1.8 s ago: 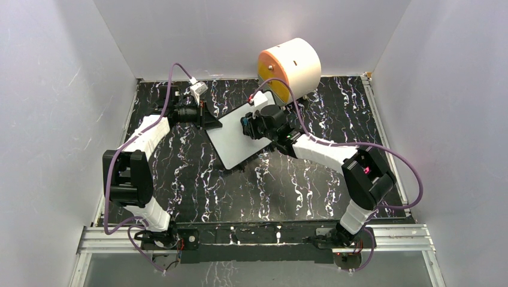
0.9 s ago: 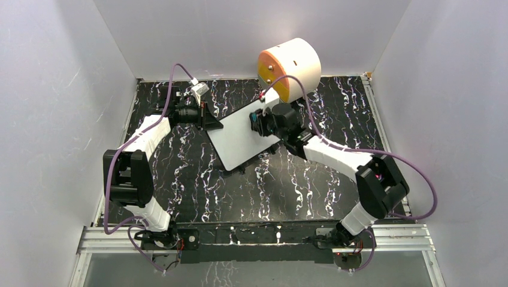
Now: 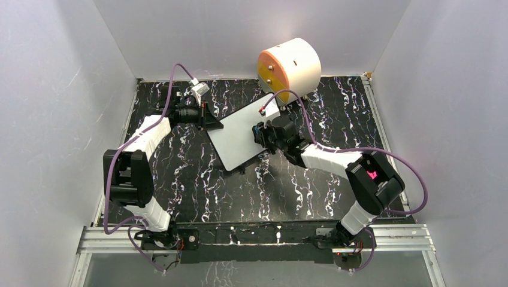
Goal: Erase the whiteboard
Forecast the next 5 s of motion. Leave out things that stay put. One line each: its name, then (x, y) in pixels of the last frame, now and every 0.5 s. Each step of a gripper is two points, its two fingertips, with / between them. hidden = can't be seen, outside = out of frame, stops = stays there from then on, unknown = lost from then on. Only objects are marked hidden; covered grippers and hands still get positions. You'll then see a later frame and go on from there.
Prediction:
small blue eraser: (256, 132) (256, 108) (264, 133) (264, 107) (245, 129) (257, 123) (257, 119) (252, 115) (260, 115) (256, 136) (260, 136)
robot's right gripper: (257, 135)/(260, 134) (255, 111)/(258, 110) (263, 137)/(266, 136) (263, 111)/(265, 110) (245, 133)/(248, 132) (266, 124)/(268, 123) (259, 122)/(261, 122) (249, 120)/(251, 119) (262, 115)/(265, 114) (251, 154)/(253, 153) (260, 138)/(263, 137)

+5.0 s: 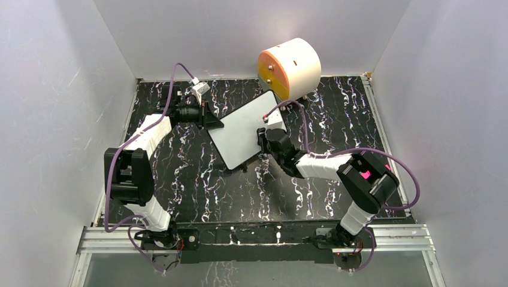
small blue eraser: (260, 136) (251, 143) (262, 134) (278, 124) (271, 129) (275, 127) (273, 121) (260, 117) (268, 123) (247, 141) (228, 156)
robot's right gripper: (260, 138)/(263, 138) (242, 147)/(244, 146) (260, 139)/(263, 138) (279, 126)/(282, 125) (267, 133)/(270, 132) (274, 132)/(277, 131) (273, 126)/(275, 125) (256, 119)/(258, 118) (269, 128)/(272, 127) (259, 128)/(262, 127) (226, 165)/(228, 163)

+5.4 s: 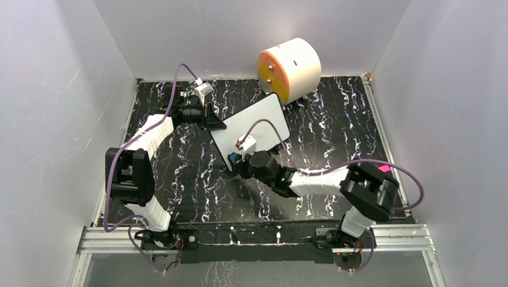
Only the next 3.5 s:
small blue eraser: (233, 159) (225, 146) (224, 151) hidden hidden hidden (310, 174) (309, 175)
robot's left gripper: (227, 127)/(227, 127) (227, 126)/(227, 126) (226, 125)/(226, 125) (226, 125)/(226, 125) (222, 111)/(228, 116) (194, 93)/(209, 95) (171, 116)/(192, 117) (176, 125)/(198, 126)
robot's right gripper: (233, 164)/(236, 162) (225, 151)/(227, 149) (224, 154)/(227, 152) (233, 172)/(236, 170) (251, 161)/(254, 159) (293, 152)/(297, 151) (306, 163)/(310, 163) (305, 171)/(312, 172)

